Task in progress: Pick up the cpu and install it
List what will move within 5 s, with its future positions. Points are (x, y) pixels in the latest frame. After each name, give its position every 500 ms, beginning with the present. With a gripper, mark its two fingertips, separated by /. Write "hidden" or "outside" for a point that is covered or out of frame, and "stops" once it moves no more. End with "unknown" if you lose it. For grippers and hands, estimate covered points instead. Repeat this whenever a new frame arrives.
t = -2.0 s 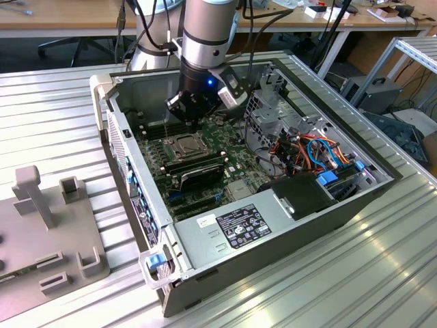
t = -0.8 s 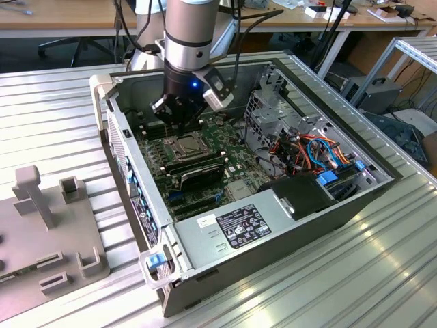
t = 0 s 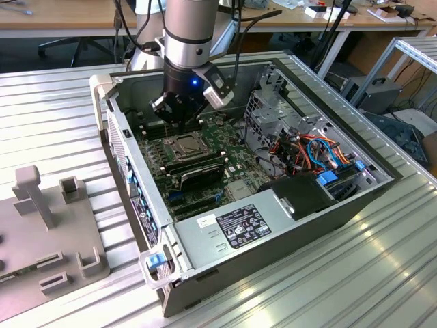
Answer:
gripper: (180, 131)/(179, 131) (179, 131)/(179, 131) (177, 127)/(177, 127) (175, 127)/(175, 127) (173, 127)/(173, 127) (172, 127)/(172, 128) (171, 128)/(170, 128) (168, 129)/(167, 129) (165, 129)/(165, 129) stops

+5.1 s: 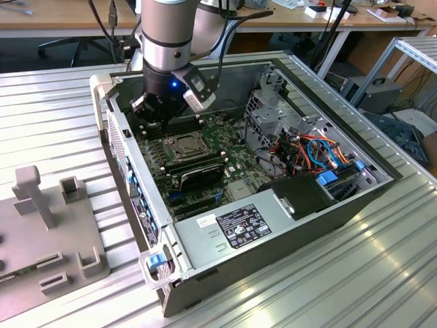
metal CPU socket lever: (165, 131) (165, 131) (165, 130) (165, 130) (166, 129) (167, 128) (169, 128) (174, 129) (178, 129) stops
gripper: (163, 129)/(163, 129) (163, 128)/(163, 128) (163, 127)/(162, 127) (161, 125)/(161, 125) (161, 123)/(160, 123) (163, 123)/(162, 123) (167, 122)/(166, 122) (170, 121)/(170, 121) (172, 121)/(171, 121) (174, 121)/(174, 121) (177, 121)/(177, 121)

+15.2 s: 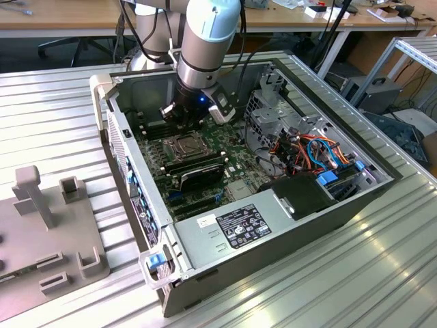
gripper: (183, 131)/(183, 131) (183, 131)/(183, 131) (183, 130)/(183, 130) (183, 129)/(183, 129) (183, 128)/(183, 128) (181, 128)/(181, 129) (180, 127)/(180, 127) (181, 124)/(180, 124) stops

